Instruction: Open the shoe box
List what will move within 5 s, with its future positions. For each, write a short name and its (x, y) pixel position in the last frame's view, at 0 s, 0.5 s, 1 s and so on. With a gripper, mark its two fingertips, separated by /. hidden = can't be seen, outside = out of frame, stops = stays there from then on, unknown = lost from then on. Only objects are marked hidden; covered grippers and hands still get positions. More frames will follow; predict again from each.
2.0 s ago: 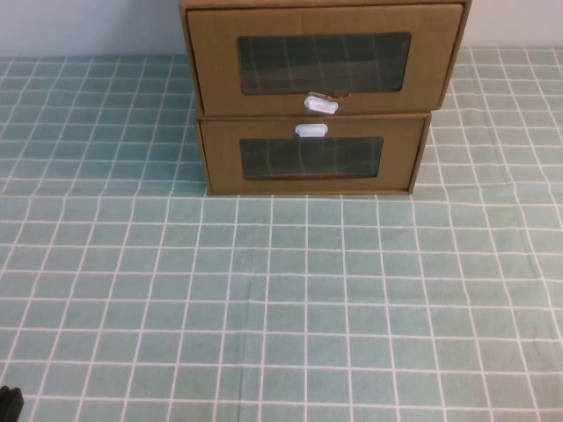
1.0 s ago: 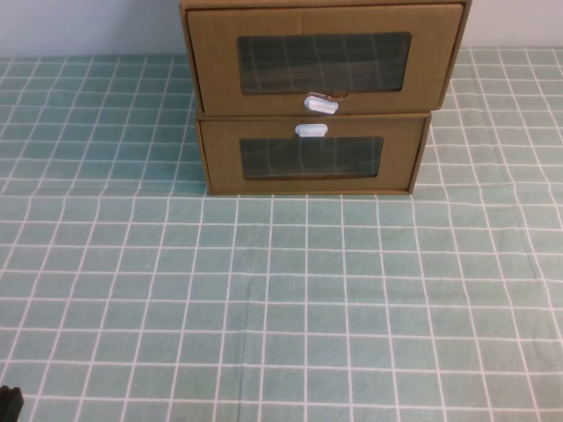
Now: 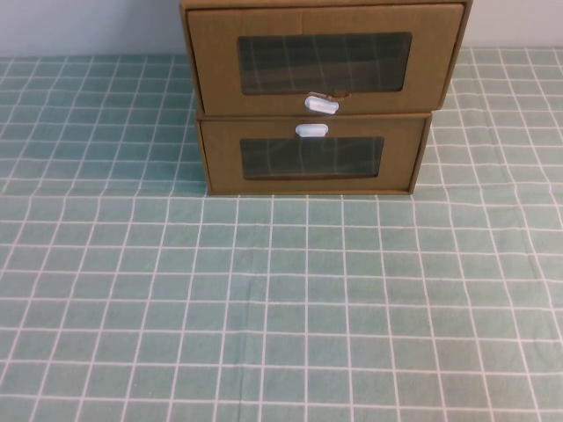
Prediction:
brown cardboard shoe box drawer: (324, 62) (324, 62) (324, 62) (324, 62) (324, 63) (327, 66) (332, 69) (336, 73) stops
right gripper: outside outside outside outside outside outside outside (339, 125)/(357, 88) (337, 131)/(345, 108) (335, 129)/(339, 111) (334, 123)/(338, 106)

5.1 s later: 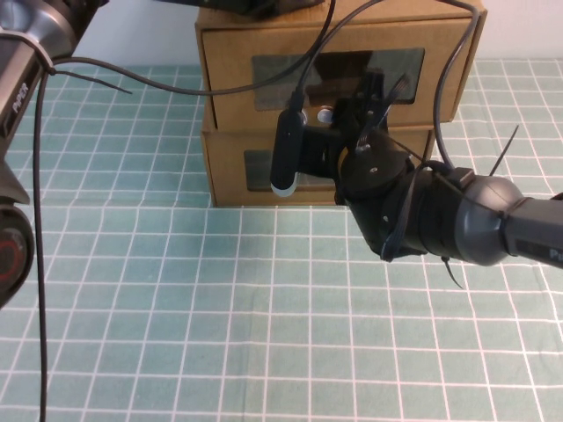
brown cardboard shoe box drawer: (337, 76) (334, 75) (333, 79) (335, 96) (338, 114) stops
right gripper: (333, 122)/(338, 105) (330, 121)/(334, 104) (330, 130)/(335, 113) (335, 173)/(340, 156) (337, 219)/(342, 203) (335, 229)/(340, 212) (334, 244)/(340, 213) (317, 224)/(340, 163) outside outside outside

